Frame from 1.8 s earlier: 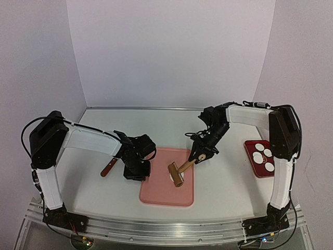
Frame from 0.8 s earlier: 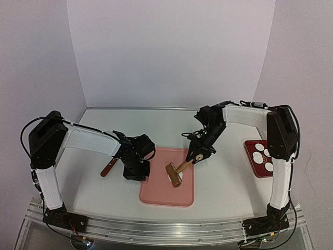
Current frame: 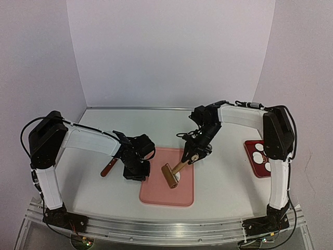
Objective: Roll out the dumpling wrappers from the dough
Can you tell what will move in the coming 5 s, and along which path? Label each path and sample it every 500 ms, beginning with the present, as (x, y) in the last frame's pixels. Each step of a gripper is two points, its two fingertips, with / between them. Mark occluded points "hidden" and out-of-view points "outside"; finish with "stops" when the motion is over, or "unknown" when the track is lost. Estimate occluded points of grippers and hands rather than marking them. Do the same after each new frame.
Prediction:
wooden dough roller: (176, 170) (175, 169) (180, 150) (192, 137) (199, 138) (202, 142) (202, 143) (197, 144) (191, 155) (193, 166) (192, 167)
pink tray: (168, 177) (168, 177) (168, 177) (168, 178) (168, 178) (168, 178) (171, 180) (178, 185) stops
piece of white dough: (174, 176) (176, 175) (176, 175) (175, 175) (175, 175) (176, 175) (178, 176) (182, 177) stops
left gripper: (142, 180)/(144, 180) (142, 181)/(145, 180) (146, 174)/(149, 173) (155, 157)/(158, 156) (163, 151)/(167, 149) (165, 152)/(169, 150) (157, 158)/(162, 156) (149, 167)/(153, 165) (156, 168)/(159, 167) (156, 166)/(159, 164) (154, 166)/(157, 165)
right gripper: (182, 161)/(188, 164) (179, 159)/(186, 162) (184, 141)/(192, 145) (196, 130)/(203, 134) (202, 132)/(209, 136) (204, 136)/(212, 140) (205, 137)/(212, 141) (201, 138)/(208, 142) (197, 147)/(204, 152) (199, 158)/(205, 162) (198, 160)/(204, 165)

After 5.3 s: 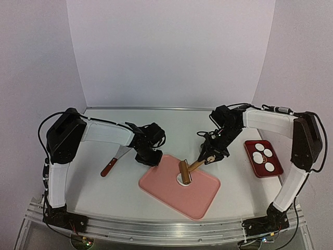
wooden dough roller: (192, 167) (192, 168) (195, 169) (197, 170) (198, 170) (200, 171) (203, 172) (213, 174) (212, 158) (206, 162) (201, 169)
piece of white dough: (184, 179) (184, 180) (185, 180) (187, 180) (187, 180) (188, 181) (190, 182) (190, 181) (187, 178) stops
right gripper: (198, 160)/(204, 165) (199, 161)/(206, 166) (202, 163)/(209, 167) (205, 163)/(212, 168) (206, 163)/(213, 168) (208, 164)/(215, 168) (211, 165)/(218, 170) (219, 165)/(226, 169) (218, 149)/(225, 154) (213, 152)/(219, 157) (208, 159)/(214, 164)

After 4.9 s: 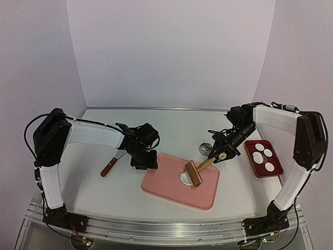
wooden dough roller: (201, 168) (199, 173) (198, 173) (195, 174) (192, 175) (197, 174) (198, 173) (196, 173) (194, 174) stops
left gripper: (153, 169)/(157, 168) (147, 174)/(150, 173) stops
right gripper: (208, 157)/(214, 162) (207, 164)/(213, 168) (205, 165)/(212, 169) (203, 165)/(209, 170) (200, 166)/(206, 171) (204, 165)/(211, 170) (206, 164)/(212, 169) (203, 164)/(210, 169) (201, 165)/(207, 169) stops

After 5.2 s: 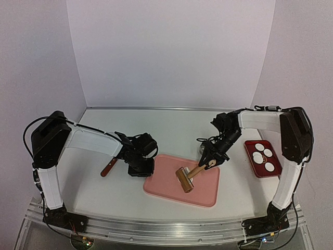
wooden dough roller: (192, 174) (191, 174) (190, 174) (191, 174) (192, 174) (196, 172) (201, 169) (206, 168) (209, 167) (212, 166) (215, 163)
pink tray: (182, 180) (182, 180) (182, 180) (183, 180) (184, 179) (187, 177) (188, 177) (188, 177) (188, 177) (186, 177) (184, 177)
piece of white dough: (185, 176) (185, 176) (185, 176) (186, 175) (187, 175) (190, 174) (193, 173) (196, 172) (198, 171) (195, 171) (190, 172)
right gripper: (199, 165)/(205, 170) (198, 165)/(204, 170) (197, 166)/(203, 170) (198, 165)/(204, 169) (199, 165)/(206, 169) (203, 163)/(209, 167) (208, 161)/(215, 165) (214, 159)/(220, 164) (216, 159)/(222, 163) (219, 157)/(225, 161) (222, 154)/(228, 159)

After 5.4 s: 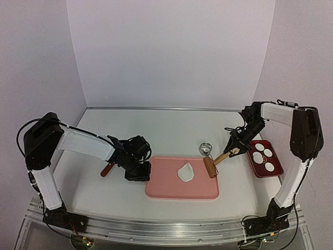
wooden dough roller: (217, 161) (216, 152) (217, 157) (217, 158) (217, 160) (217, 159) (206, 161) (199, 166) (197, 168) stops
pink tray: (182, 178) (183, 180) (183, 180) (183, 180) (183, 180) (183, 181) (184, 184) stops
left gripper: (145, 181)/(148, 180) (154, 172)/(157, 171) (164, 153)/(169, 151) (168, 159)/(172, 158) (169, 167)/(173, 165) (161, 167)/(165, 165) (156, 179)/(159, 177) stops
right gripper: (224, 152)/(230, 157) (223, 143)/(230, 149) (223, 147)/(229, 153) (223, 148)/(229, 154) (223, 150)/(229, 156) (223, 150)/(229, 155) (213, 152)/(219, 157) (205, 155)/(211, 160) (204, 160)/(210, 165) stops

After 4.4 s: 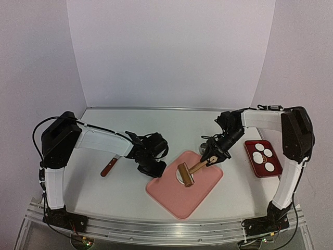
wooden dough roller: (193, 169) (195, 169) (197, 169) (196, 169) (192, 171) (196, 170) (194, 171) (196, 171) (201, 168) (192, 172) (200, 169)
right gripper: (200, 161)/(207, 166) (203, 161)/(209, 166) (205, 160)/(211, 166) (204, 161)/(211, 166) (200, 163)/(206, 167) (203, 161)/(210, 166) (201, 162)/(207, 167) (203, 162)/(209, 167) (208, 160)/(214, 165) (199, 163)/(206, 168) (207, 161)/(213, 166)

